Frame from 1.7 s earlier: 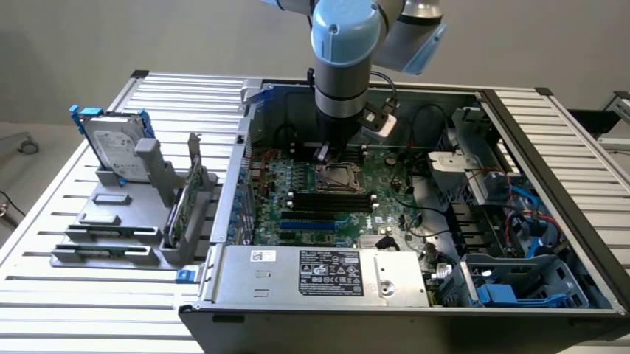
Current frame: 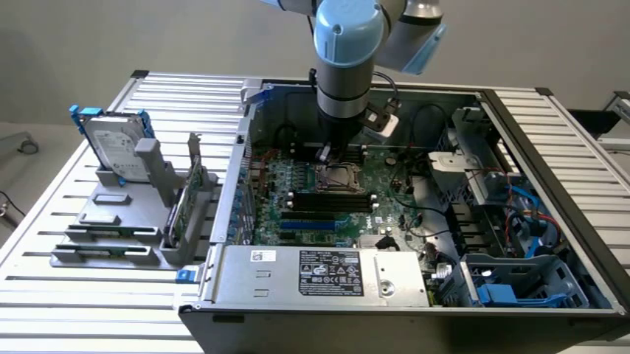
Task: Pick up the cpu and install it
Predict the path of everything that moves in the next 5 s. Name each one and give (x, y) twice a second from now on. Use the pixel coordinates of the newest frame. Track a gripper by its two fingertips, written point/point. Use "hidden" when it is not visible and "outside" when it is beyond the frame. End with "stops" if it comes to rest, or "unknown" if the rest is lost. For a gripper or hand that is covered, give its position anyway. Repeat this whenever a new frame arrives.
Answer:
gripper: (339, 159)/(339, 159) (339, 159)/(339, 159) (337, 159)/(337, 159) (331, 159)/(331, 159) (325, 158)/(325, 158) stops

